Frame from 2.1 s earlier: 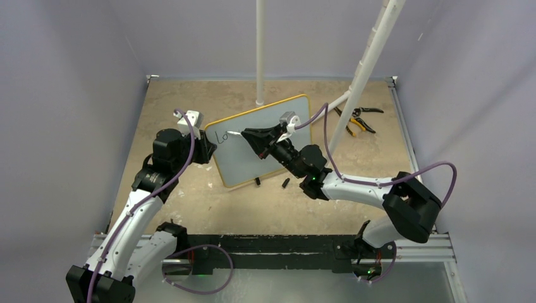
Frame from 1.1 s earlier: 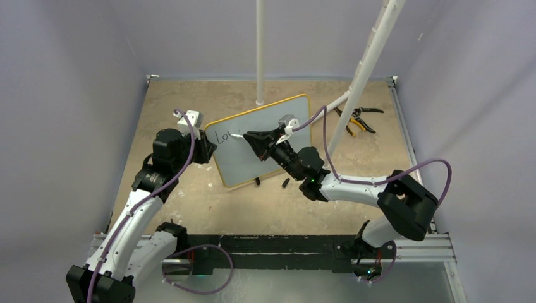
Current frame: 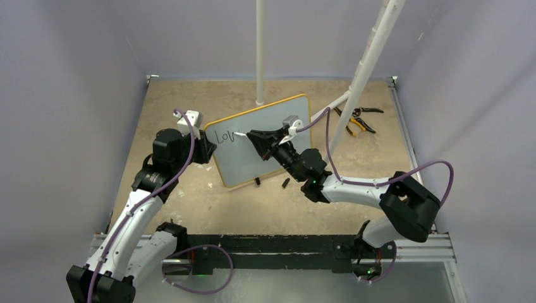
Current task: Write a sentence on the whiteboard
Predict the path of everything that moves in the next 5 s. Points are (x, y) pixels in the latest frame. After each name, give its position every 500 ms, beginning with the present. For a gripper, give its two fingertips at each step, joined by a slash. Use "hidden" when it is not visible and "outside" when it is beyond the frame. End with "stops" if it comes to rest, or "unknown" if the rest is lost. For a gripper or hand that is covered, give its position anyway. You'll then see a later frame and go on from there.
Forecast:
white marker pen: (250, 136) (252, 132) (252, 135) (252, 137) (255, 136) (254, 136) (252, 137) (253, 139) (255, 140) (259, 138) (264, 135)
robot's right gripper: (249, 131)/(250, 131) (252, 128)/(253, 128) (251, 132)/(253, 132) (251, 134)/(252, 133) (255, 132)/(256, 132) (254, 132)/(255, 131) (252, 133)/(254, 132) (252, 135)/(253, 135) (254, 136)/(255, 136) (260, 133)/(261, 132) (263, 131)/(264, 130)

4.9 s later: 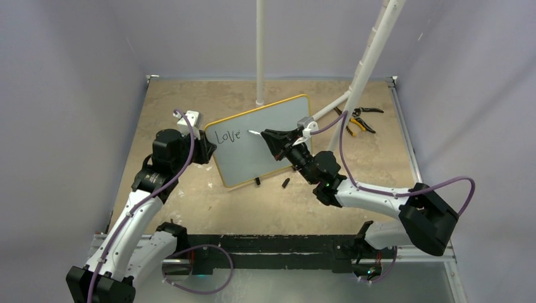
white marker pen: (264, 135) (262, 137) (263, 138) (264, 135) (265, 134) (266, 137) (267, 138) (267, 133) (269, 133) (273, 137) (275, 135)
robot's right gripper: (263, 130)/(265, 130) (262, 132)/(263, 131) (263, 135)/(264, 134) (264, 132)/(265, 132) (265, 130)/(266, 129) (266, 133)/(267, 133) (267, 134)/(268, 133) (267, 129)/(268, 129) (269, 128)/(270, 127) (273, 133)/(274, 133) (276, 130)/(277, 130)

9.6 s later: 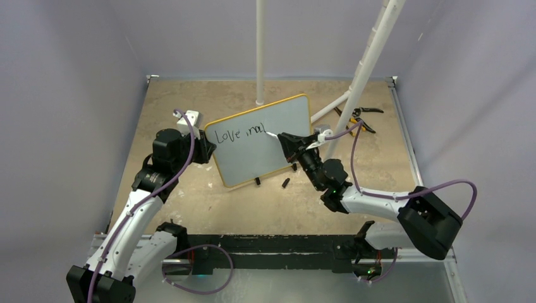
robot's left gripper: (211, 144)/(215, 145) (211, 144)/(215, 145) (211, 144)/(215, 145) (211, 144)/(215, 145) (211, 144)/(215, 145) (211, 144)/(215, 145) (211, 144)/(215, 145) (207, 143)/(218, 145) (195, 124)/(217, 130) (229, 110)/(246, 121) (237, 112)/(247, 120)

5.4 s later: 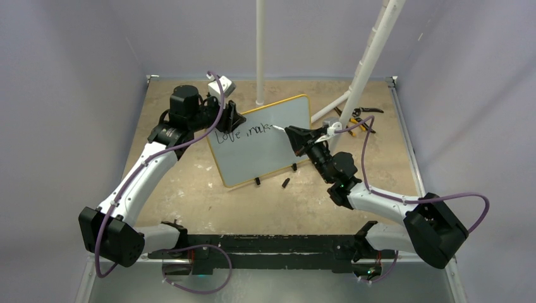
robot's left gripper: (238, 112)/(245, 118) (239, 112)/(245, 117) (239, 112)/(245, 117) (239, 112)/(245, 117) (239, 112)/(245, 117) (239, 112)/(245, 117) (239, 112)/(245, 116) (239, 112)/(245, 116) (239, 112)/(245, 116) (239, 110)/(251, 119) (256, 103)/(268, 115)

